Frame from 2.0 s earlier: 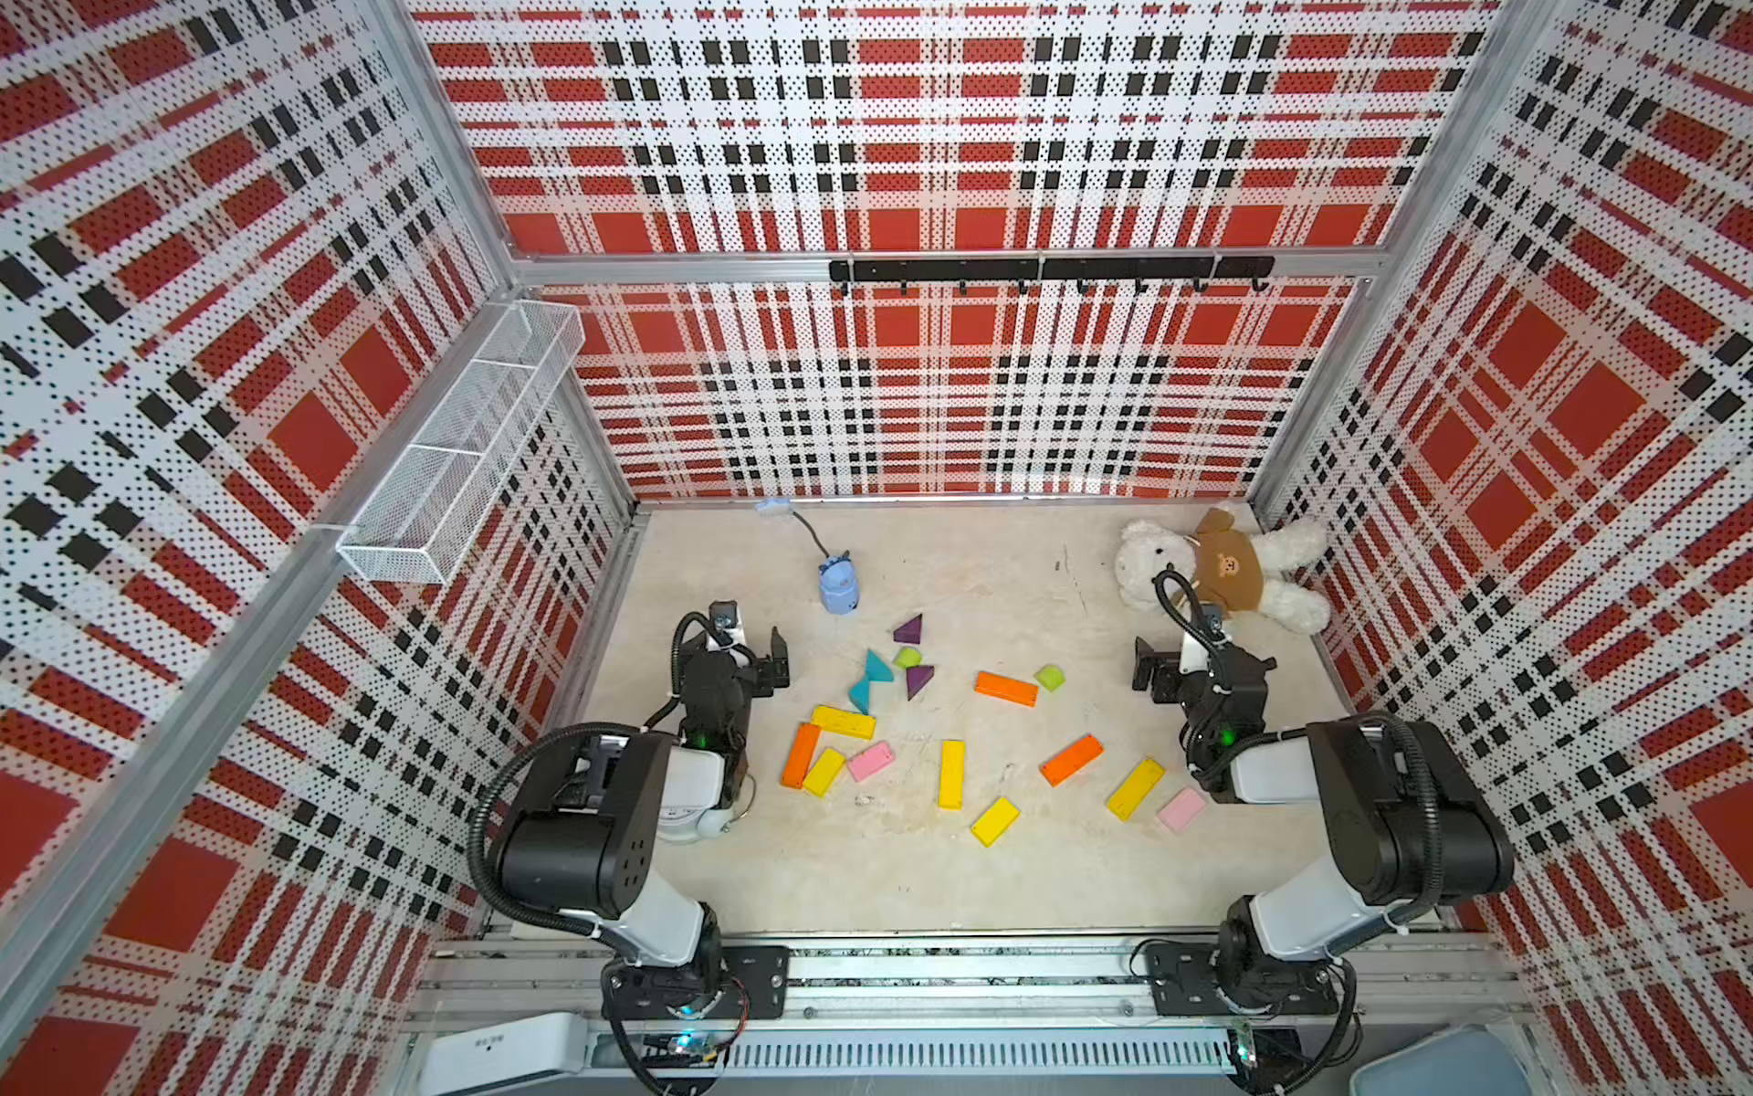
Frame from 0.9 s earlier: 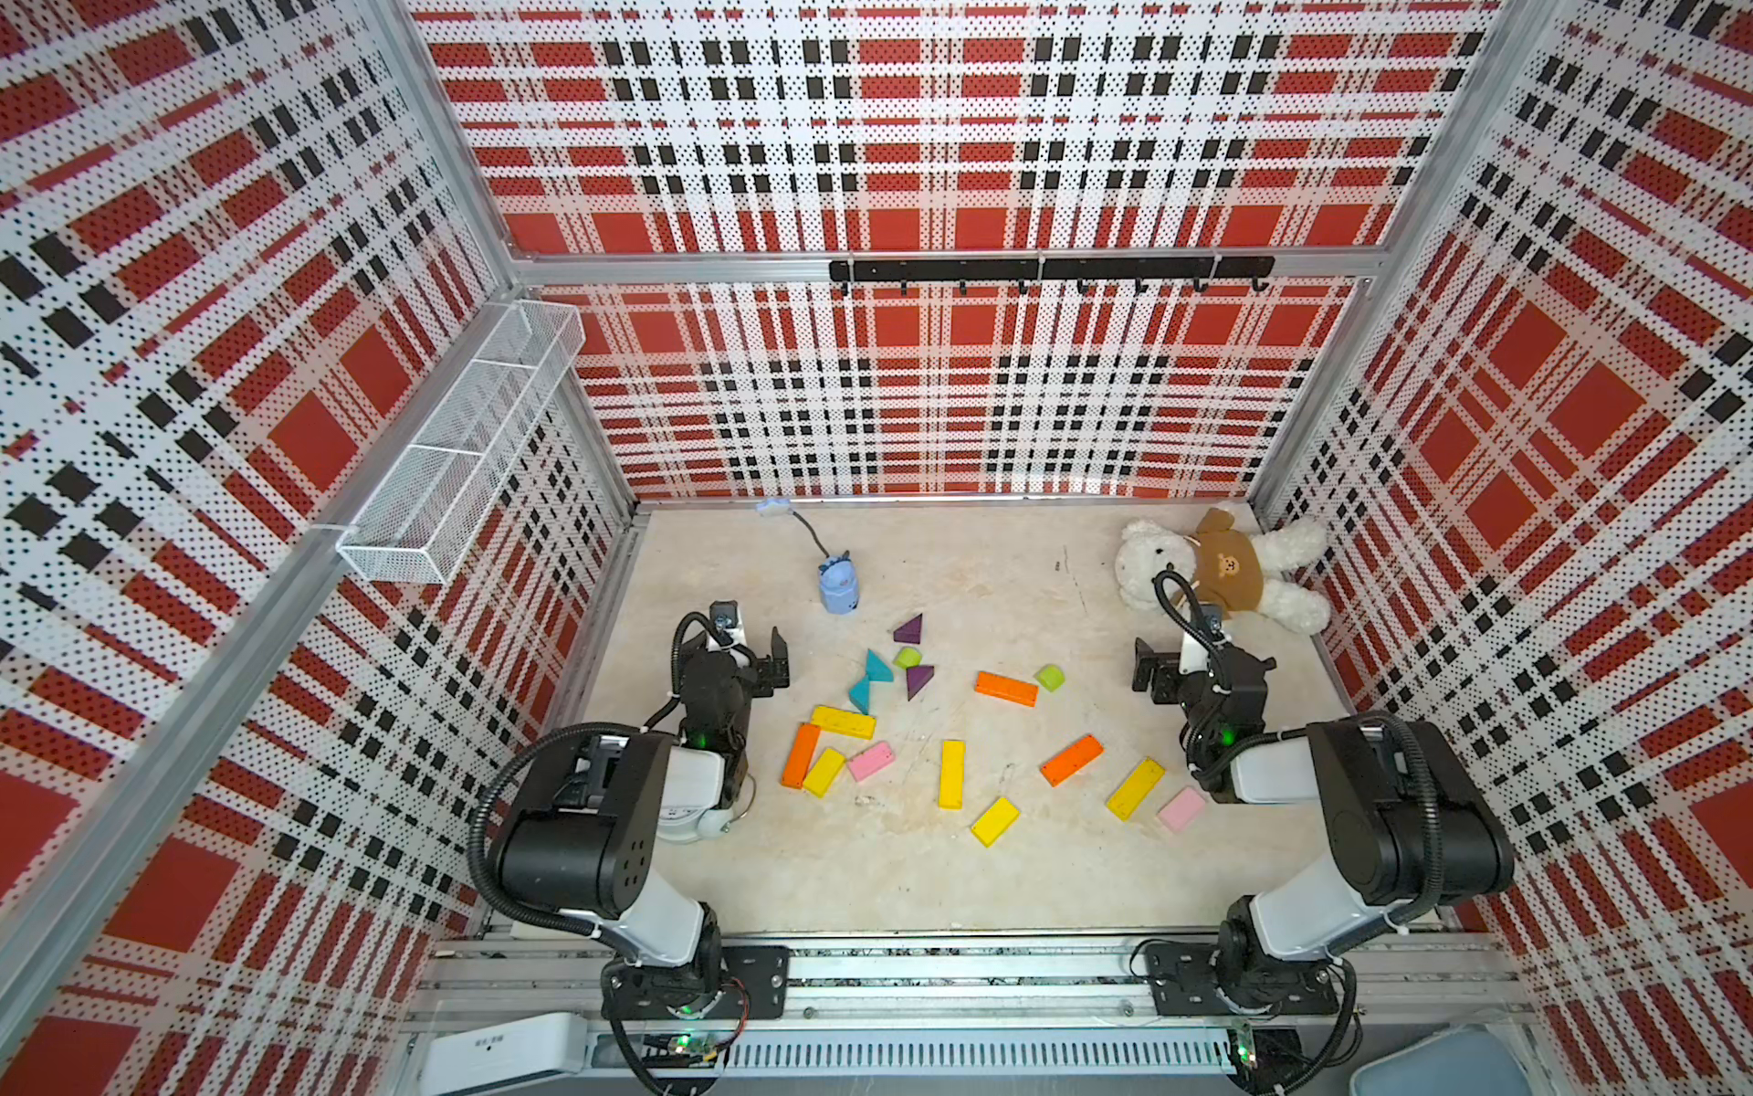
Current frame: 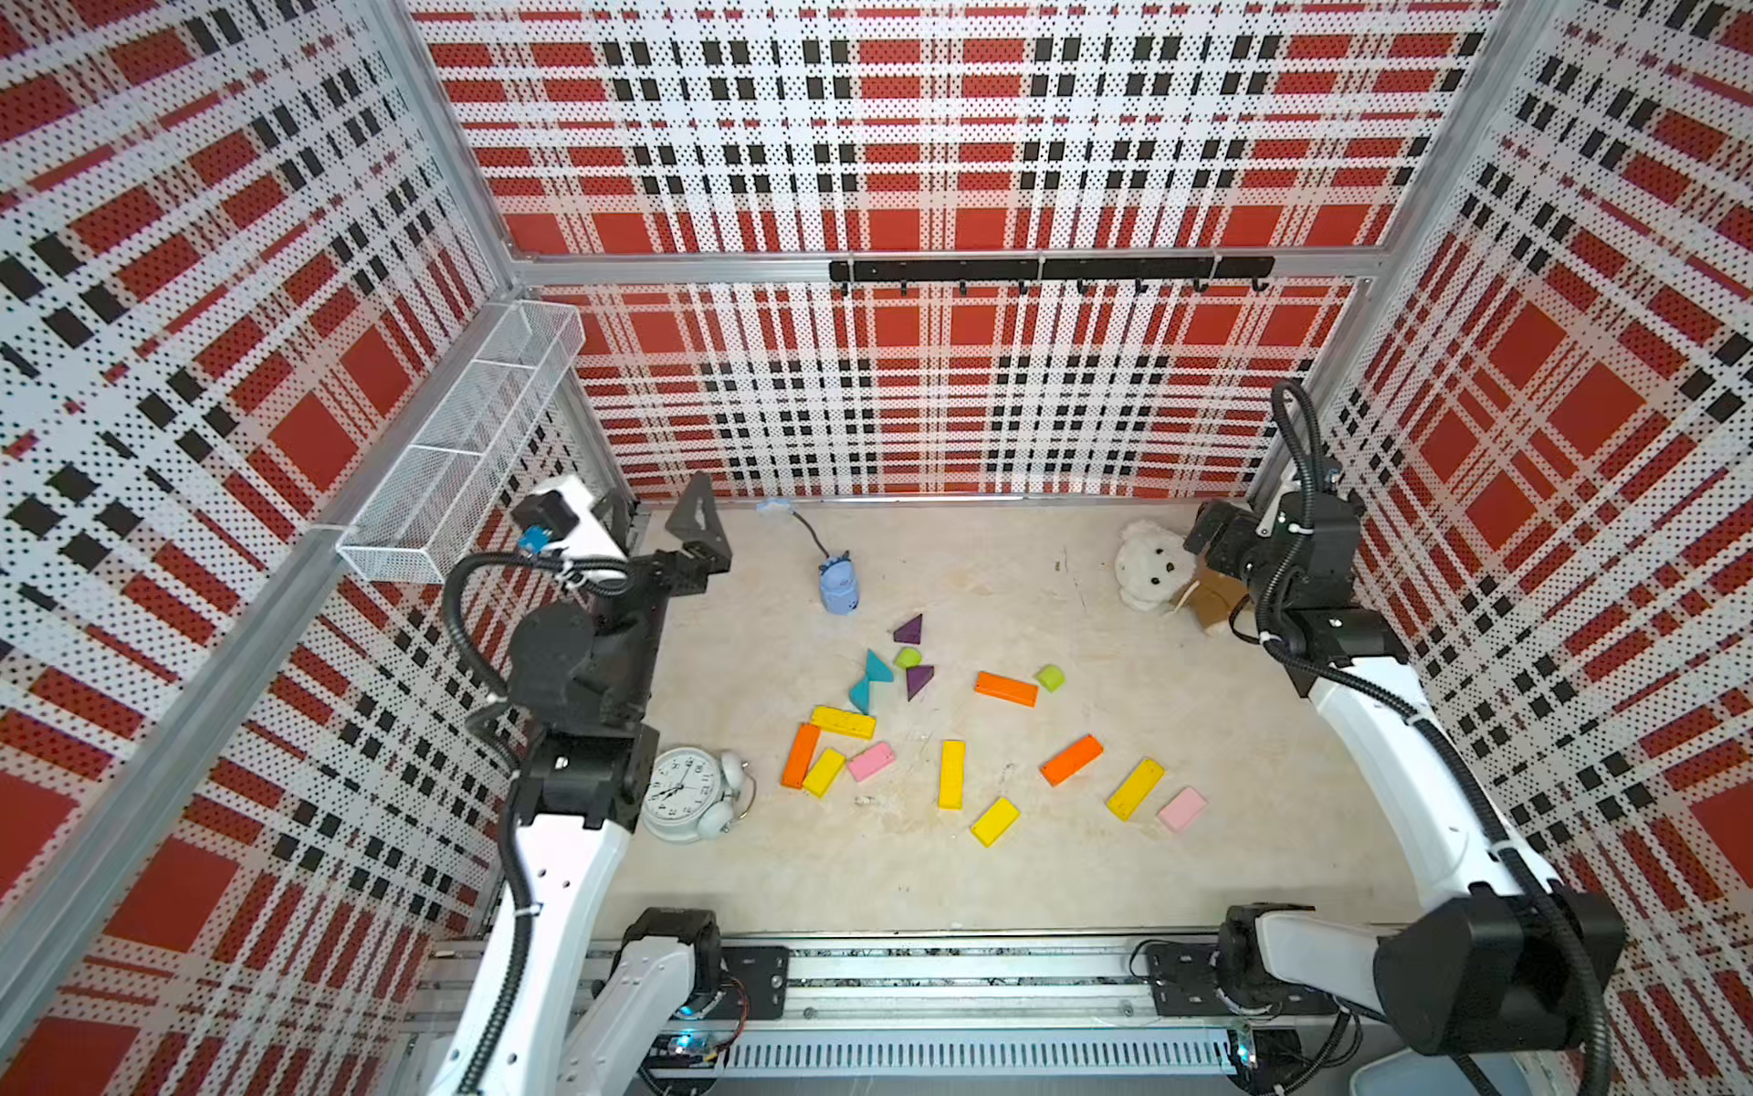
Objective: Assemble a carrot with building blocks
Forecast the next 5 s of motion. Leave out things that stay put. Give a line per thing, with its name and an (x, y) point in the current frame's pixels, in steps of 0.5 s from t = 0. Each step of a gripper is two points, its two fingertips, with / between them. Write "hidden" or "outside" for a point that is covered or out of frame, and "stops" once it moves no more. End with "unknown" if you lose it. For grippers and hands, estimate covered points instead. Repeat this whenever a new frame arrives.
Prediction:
robot's left gripper: (622, 492)/(705, 475) (686, 479)/(740, 441) (764, 584)/(797, 539) (762, 587)/(790, 537) (754, 583)/(779, 532) (752, 582)/(775, 530) (754, 584)/(776, 532) (762, 585)/(786, 533) stops
robot's right gripper: (1201, 506)/(1273, 533) (1128, 585)/(1163, 593) (952, 668)/(989, 659) (898, 676)/(937, 663) (900, 683)/(935, 674) (914, 680)/(946, 671) (952, 683)/(979, 673) (923, 661)/(953, 647) (930, 678)/(952, 666) (939, 682)/(953, 673) (976, 658)/(990, 648)

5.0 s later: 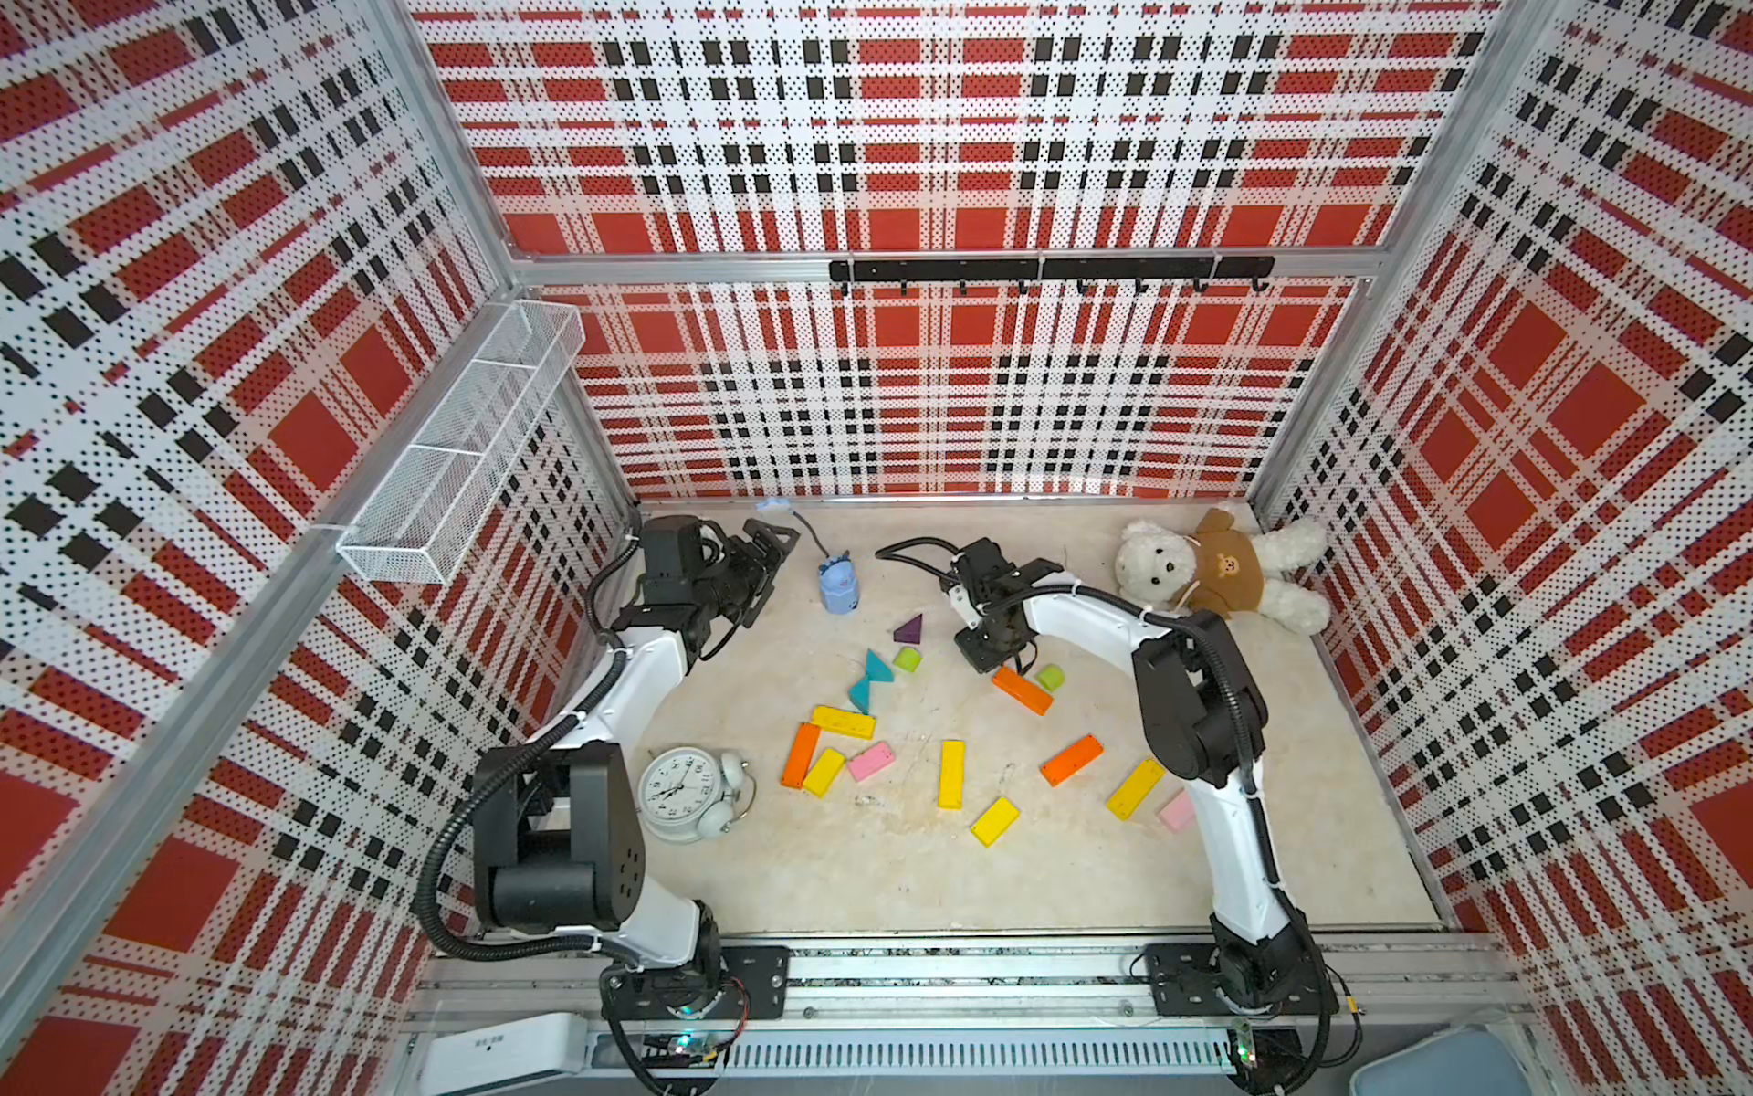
orange rectangular block: (1022, 690) (1022, 690) (1022, 690) (1022, 690) (1022, 690) (1019, 700) (1015, 721) stops
robot's left gripper: (773, 584)/(797, 533) (784, 588)/(808, 538) (792, 590)/(817, 541) (792, 590)/(818, 541) (798, 591)/(823, 542) (816, 594)/(843, 547) (818, 593)/(846, 546) (900, 581)/(947, 559) (942, 635)/(1006, 630) (894, 616)/(950, 592) (895, 616)/(946, 587)
robot's right gripper: (974, 661)/(988, 651) (979, 628)/(991, 617) (981, 639)/(993, 629) (977, 642)/(1000, 620) (986, 656)/(1017, 637) (984, 697)/(1012, 681) (980, 717)/(1009, 702) (1061, 613)/(1101, 610) (1081, 643)/(1127, 651) (1044, 667)/(1082, 672) (1040, 659)/(1082, 665)

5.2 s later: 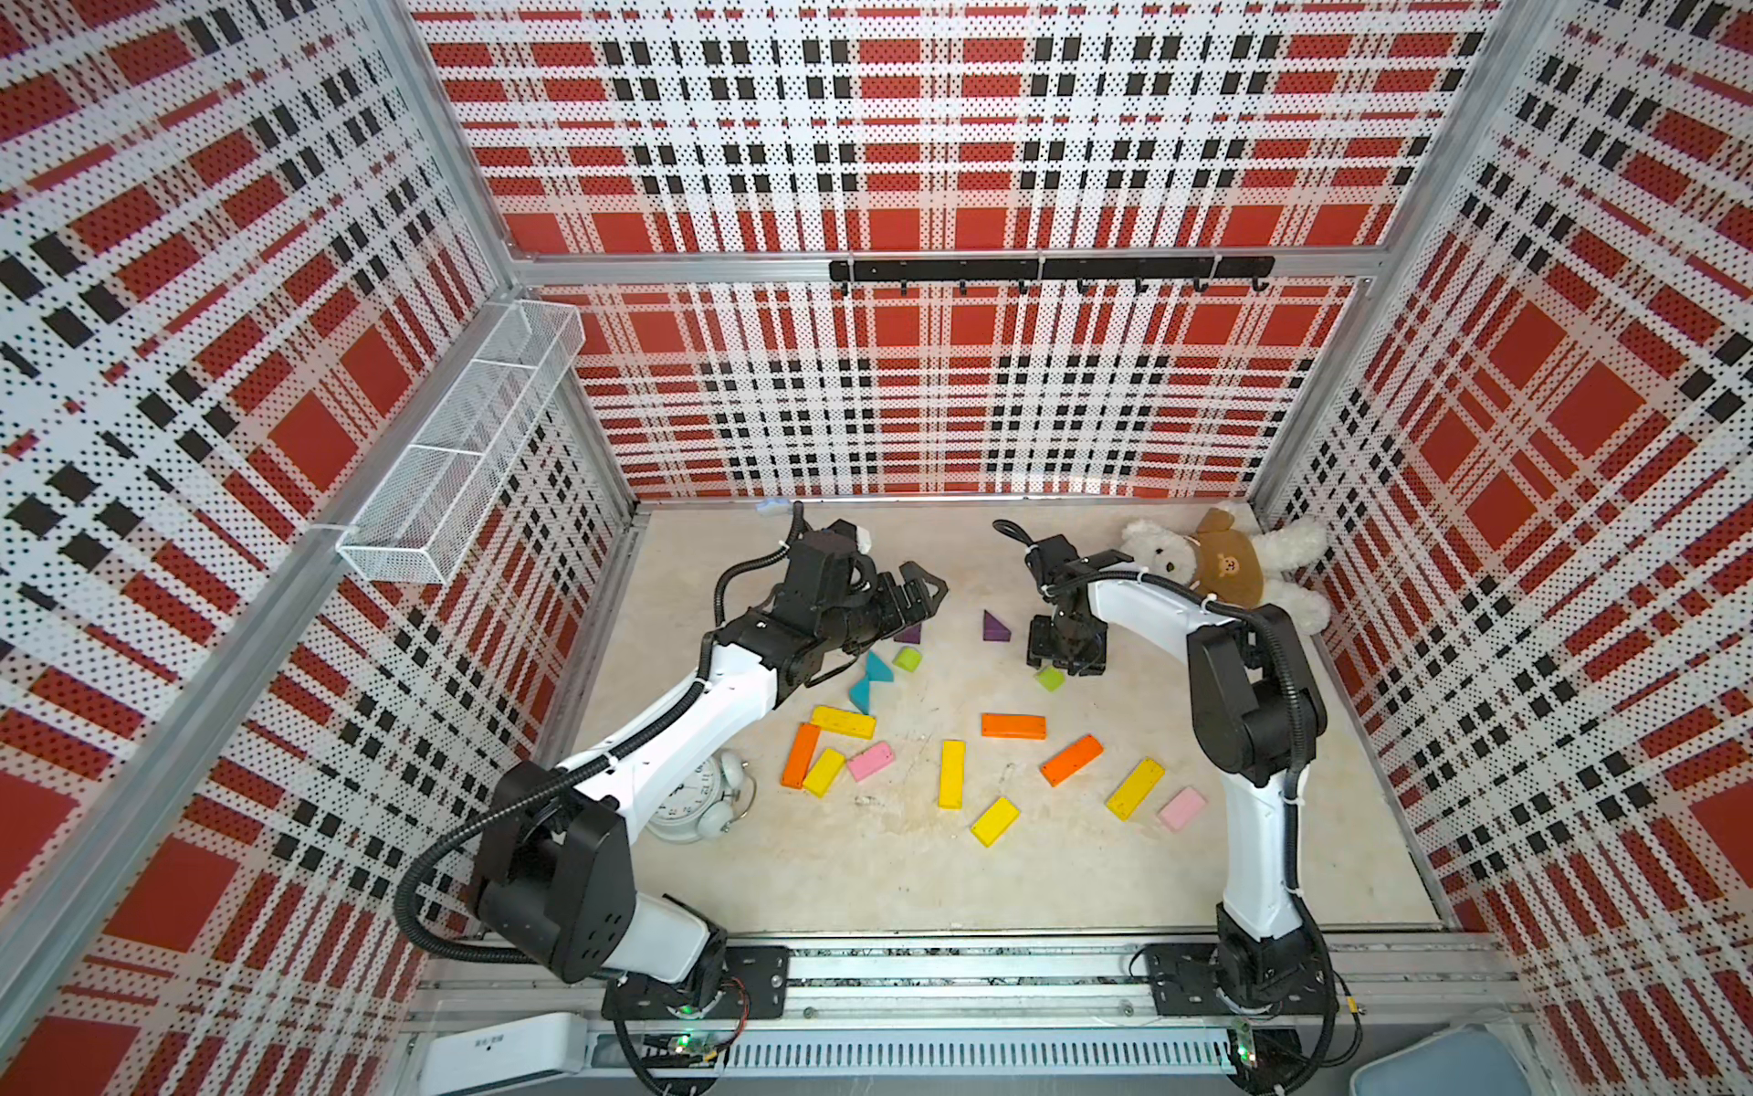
small green cube: (1049, 677) hidden (1060, 682) (1060, 682) (1060, 682) (1059, 673) (1057, 655) hidden (1027, 633) stops
robot's right gripper: (1038, 665)/(1078, 671) (1048, 690)/(1084, 694) (1042, 671)/(1078, 672) (1042, 682)/(1073, 683) (1049, 686)/(1071, 688) (1049, 683)/(1070, 685) (1039, 642)/(1060, 643) (1021, 630)/(1041, 631) (1013, 632)/(1036, 633) (1015, 625)/(1039, 626) (1041, 628)/(1062, 630)

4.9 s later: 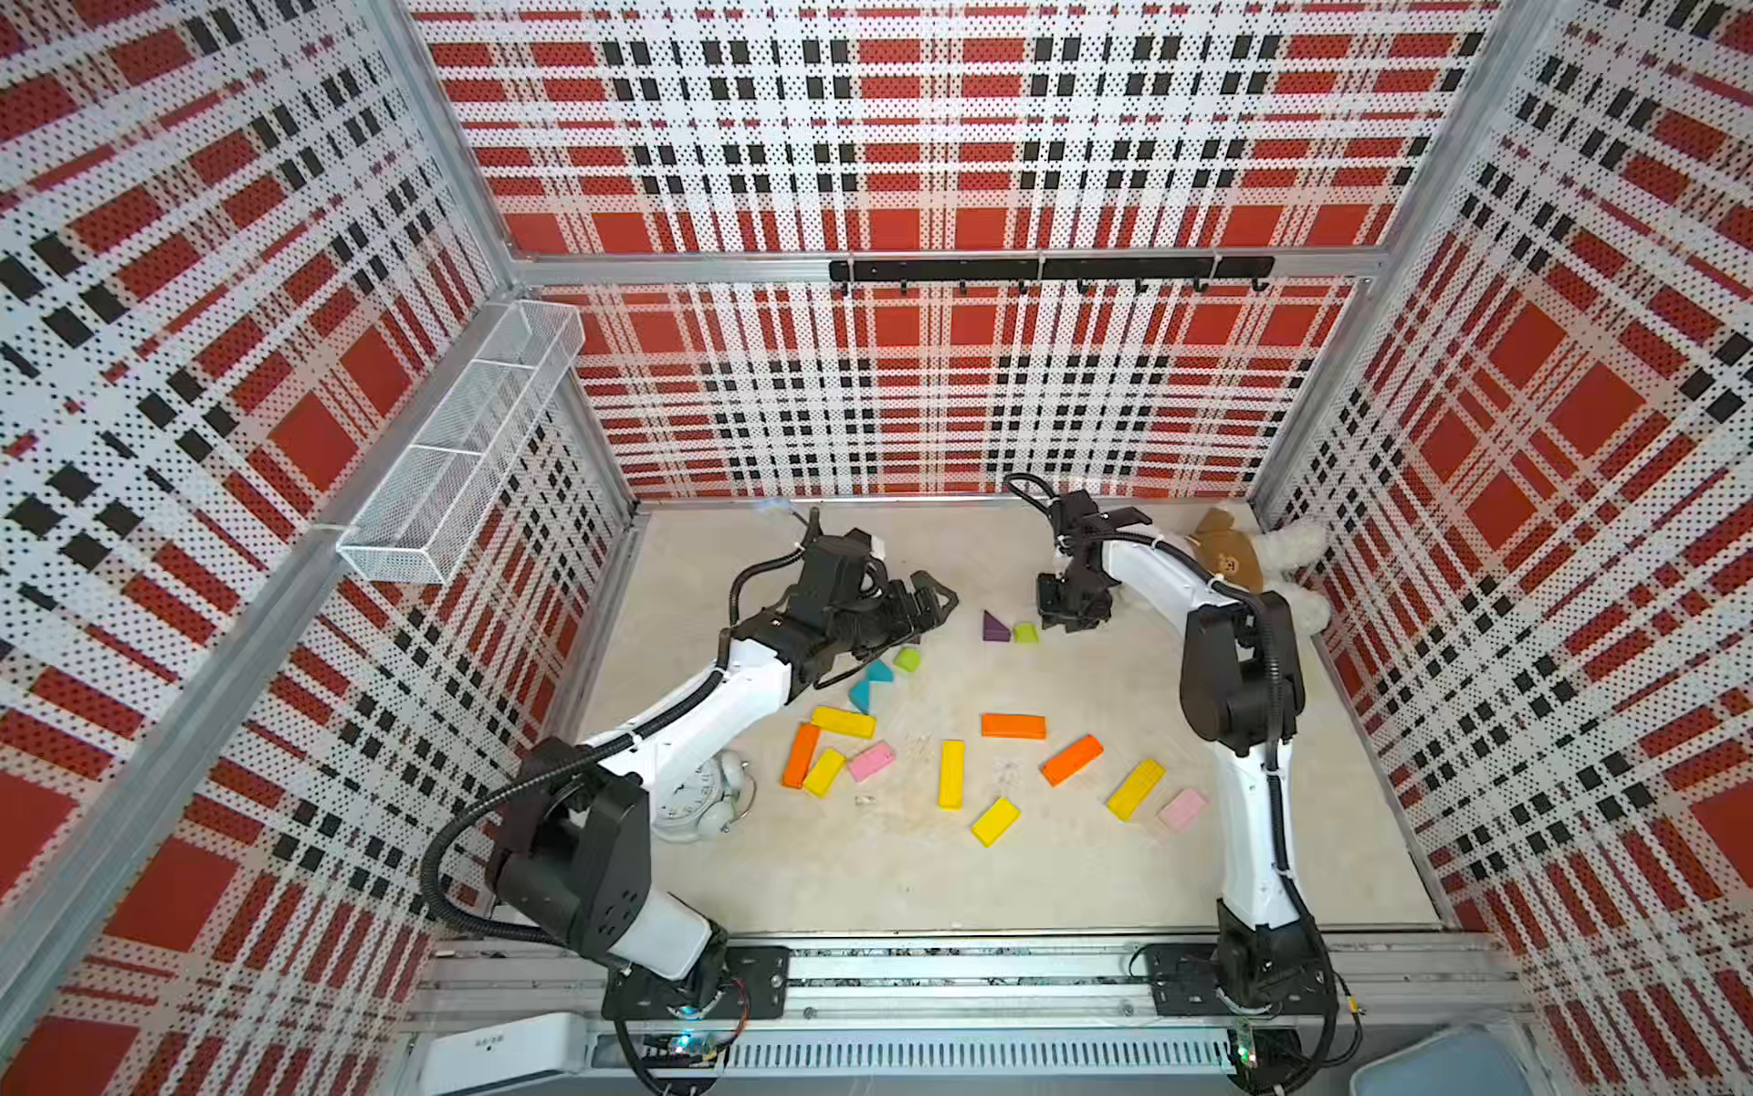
robot's left gripper: (906, 626)/(956, 598) (907, 627)/(957, 599) (907, 627)/(956, 599) (905, 626)/(955, 598) (904, 626)/(954, 598) (848, 602)/(893, 566) (798, 586)/(840, 545) stops
robot's right gripper: (1041, 625)/(1063, 627) (1037, 637)/(1058, 639) (1033, 636)/(1054, 638) (1032, 635)/(1054, 638) (1029, 632)/(1053, 635) (978, 610)/(1010, 608) (900, 620)/(940, 614) (885, 624)/(927, 617) (880, 635)/(919, 627) stops

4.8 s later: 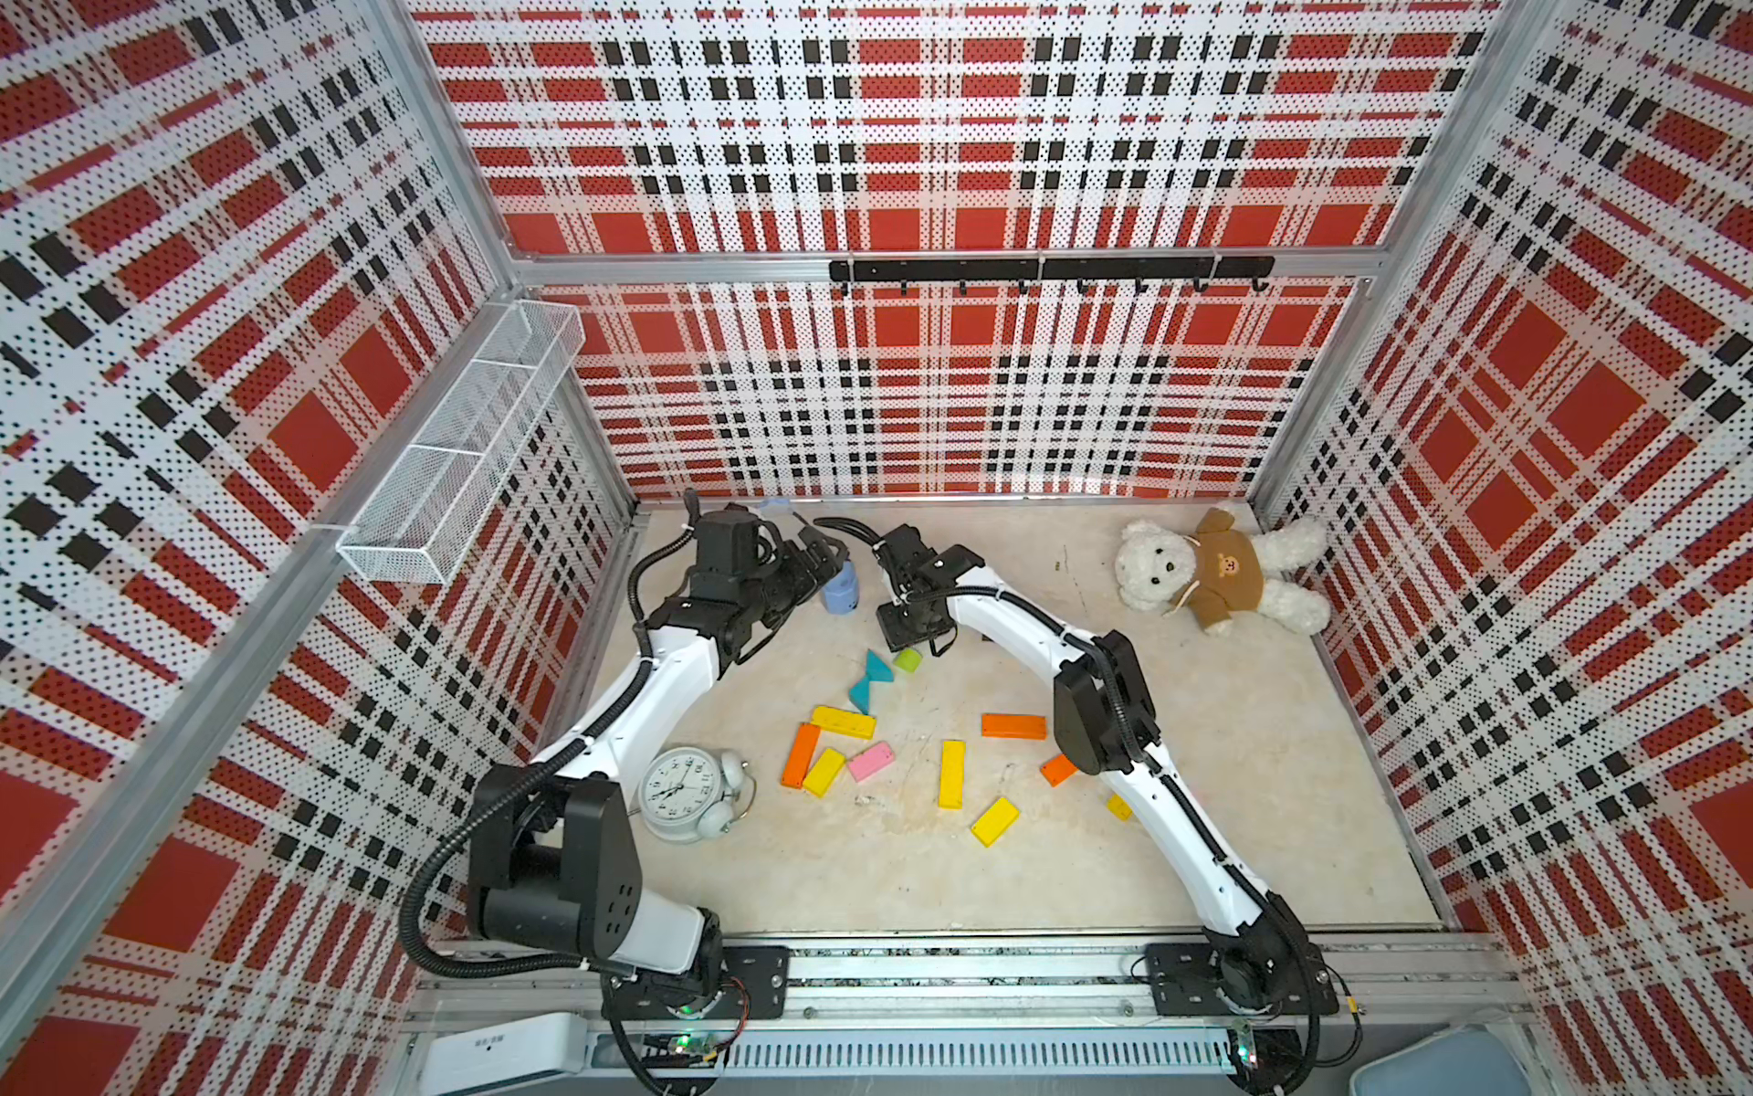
robot's left gripper: (804, 588)/(846, 547) (805, 588)/(847, 547) (806, 587)/(848, 546) (855, 598)/(901, 564) (908, 629)/(958, 602) stops
robot's right gripper: (887, 640)/(915, 631) (896, 637)/(918, 630) (921, 607)/(944, 604) (1027, 588)/(1052, 590) (1041, 609)/(1065, 613) (1037, 628)/(1063, 632) (1033, 626)/(1063, 631) (1030, 621)/(1061, 627) (1027, 613)/(1059, 619) (1027, 615)/(1061, 620) (1059, 613)/(1113, 620)

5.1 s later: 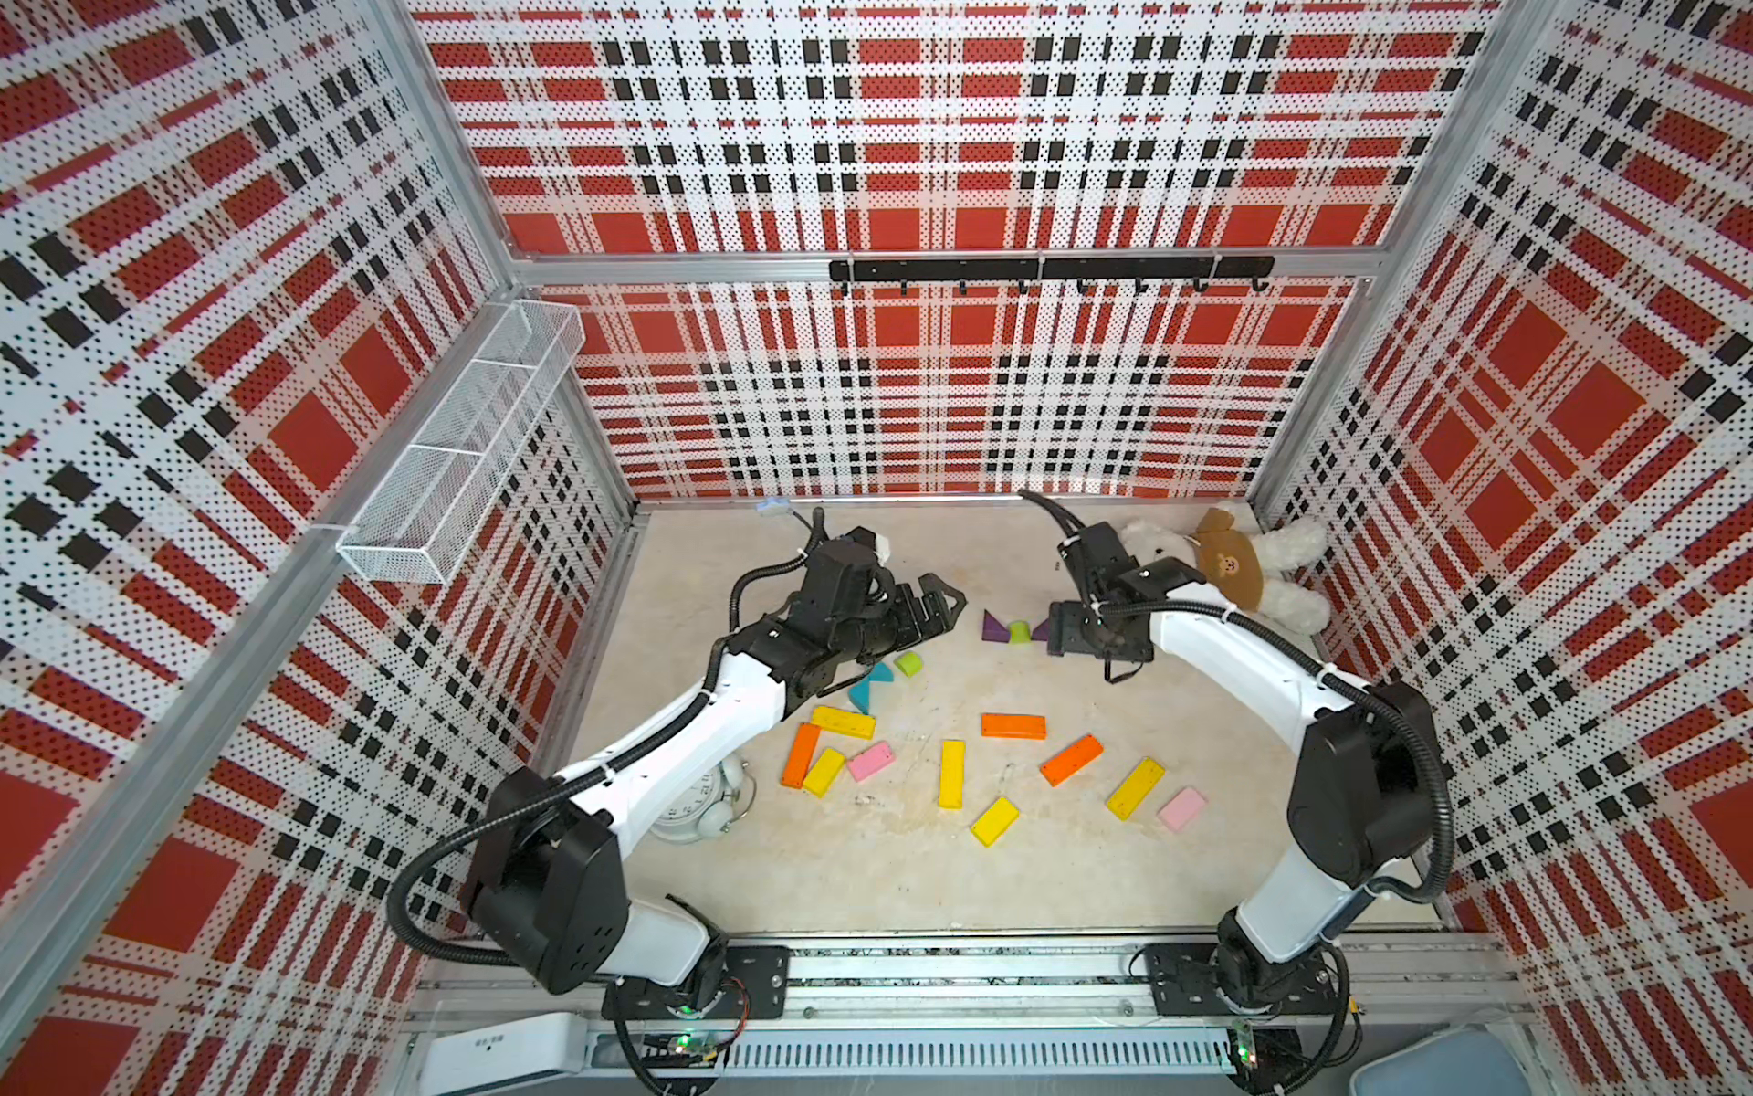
orange rectangular block: (1013, 726) (1013, 726) (1013, 726) (1013, 726) (1016, 713) (1022, 673) (1024, 654) stops
robot's left gripper: (907, 624)/(962, 598) (847, 635)/(902, 592) stops
robot's right gripper: (1057, 640)/(1118, 645) (996, 729)/(1063, 729) (987, 730)/(1052, 734) (981, 730)/(1045, 736) (986, 724)/(1046, 727) (992, 659)/(1050, 662) stops

